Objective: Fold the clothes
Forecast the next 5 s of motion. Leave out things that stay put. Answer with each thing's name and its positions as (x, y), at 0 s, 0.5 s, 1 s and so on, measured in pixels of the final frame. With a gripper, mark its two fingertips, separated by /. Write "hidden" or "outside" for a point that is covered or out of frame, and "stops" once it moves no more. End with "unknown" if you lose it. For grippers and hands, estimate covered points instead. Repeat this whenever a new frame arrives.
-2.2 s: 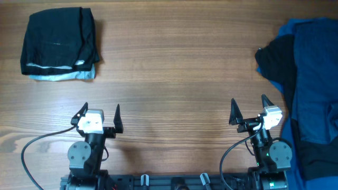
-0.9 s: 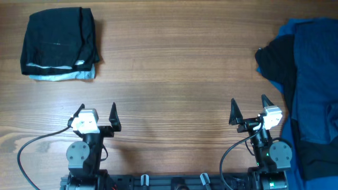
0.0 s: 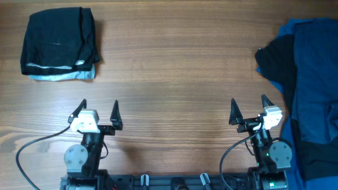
robot's left gripper: (86, 99)/(115, 101) (84, 84)/(118, 95) (109, 50)/(134, 55) (122, 60)/(143, 60) stops
robot's right gripper: (234, 100)/(261, 95) (234, 100)/(261, 95) (234, 100)/(261, 95) (234, 98)/(263, 92) (252, 44)/(287, 41) (276, 11)/(308, 12) (313, 29)/(334, 37) (303, 29)/(319, 34) (295, 31)/(308, 35) (297, 36)/(311, 40) (303, 42)/(319, 46)

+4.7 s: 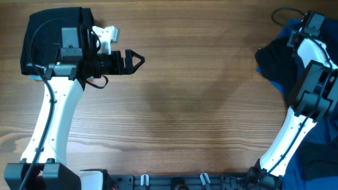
robot's right gripper: (299, 39)/(314, 42) (302, 42)/(324, 48) (301, 36)/(326, 45) (292, 65)/(314, 74) (302, 74)/(324, 85) (303, 71)/(325, 80) (301, 75)/(316, 80) (319, 68)/(319, 68) (308, 71)/(316, 74) (300, 65)/(317, 72) (302, 70)/(313, 74)

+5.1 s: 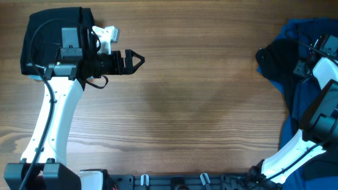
dark blue shorts: (319, 82) (320, 82) (271, 78) (223, 75) (200, 76) (213, 88) (214, 90) (216, 91) stops
robot's left gripper: (123, 60)/(143, 60) (123, 60)/(143, 60) (123, 60)/(143, 60) (123, 60)/(143, 60) (123, 60)/(143, 60) (123, 60)/(143, 60) (123, 60)/(143, 60) (152, 51)/(171, 58) (162, 68)/(180, 74) (159, 72)/(167, 75) (149, 82)/(149, 82)
robot's right gripper: (305, 71)/(311, 73) (312, 68)/(312, 68) (263, 41)/(263, 41) (170, 61)/(170, 61) (185, 76)/(185, 75) (199, 109)/(199, 109) (189, 99)/(209, 90) (248, 59)/(271, 69) (250, 52)/(272, 62) stops

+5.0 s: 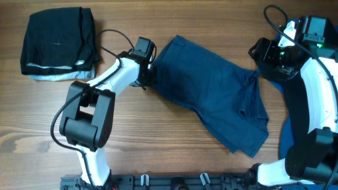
dark blue shorts: (217, 92) (216, 93) (210, 95) (190, 101) (190, 101) (190, 101) (190, 101) (191, 100) (192, 100) stops
robot's left gripper: (149, 82)/(149, 82) (151, 61)/(166, 63) (151, 75)/(153, 75) (119, 102)/(133, 98) (111, 79)/(130, 72) (105, 78)/(123, 70) (103, 78)/(124, 69) (103, 80)/(125, 70) (102, 82)/(125, 72) (102, 83)/(125, 73) (106, 100)/(128, 90)
robot's right gripper: (250, 51)/(272, 62) (250, 51)/(272, 61) (250, 51)/(272, 61) (250, 51)/(272, 61) (250, 51)/(272, 61) (227, 84)/(227, 84) (223, 103)/(223, 103) (239, 82)/(239, 83) (241, 70)/(247, 71) (234, 95)/(235, 95) (233, 80)/(243, 84)

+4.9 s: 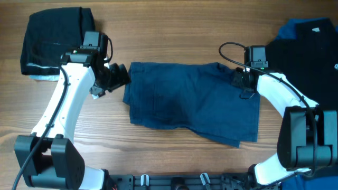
robot's left gripper: (105, 92)/(127, 83) (122, 115)/(146, 109) (129, 110)/(153, 104) (128, 108)/(153, 102) (128, 108)/(153, 102) (128, 108)/(153, 102) (127, 110)/(152, 104) (132, 124)/(151, 114) (133, 129)/(148, 120) (141, 119)/(141, 119) (141, 84)/(141, 84)
robot's right gripper: (239, 80)/(243, 82) (241, 92)/(253, 97) (243, 126)/(254, 136) (243, 126)/(252, 138) (239, 129)/(250, 143) (240, 130)/(249, 142) (245, 133)/(245, 133) (245, 131)/(245, 131) (245, 131)/(245, 131) (246, 128)/(246, 128) (254, 99)/(254, 99)

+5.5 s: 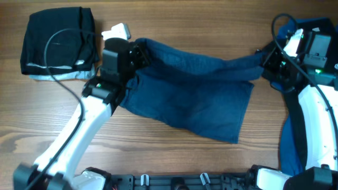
dark blue shorts: (190, 90) (184, 75) (182, 74) (181, 74) (181, 73) (180, 73) (180, 73) (180, 73) (180, 72) (178, 70) (176, 68)
robot's left gripper: (141, 45)/(142, 45) (130, 23)/(130, 23) (129, 27)/(138, 23) (91, 8)/outside (108, 35)/(128, 27) (102, 37)/(120, 30) (114, 58)/(128, 53) (153, 35)/(155, 35) (162, 35)/(163, 35) (151, 27)/(152, 27) (127, 14)/(150, 10)
robot's right gripper: (262, 57)/(262, 57) (245, 29)/(245, 29) (235, 23)/(245, 26) (278, 13)/(301, 20) (282, 54)/(284, 55) (291, 36)/(304, 45) (271, 48)/(292, 62) stops

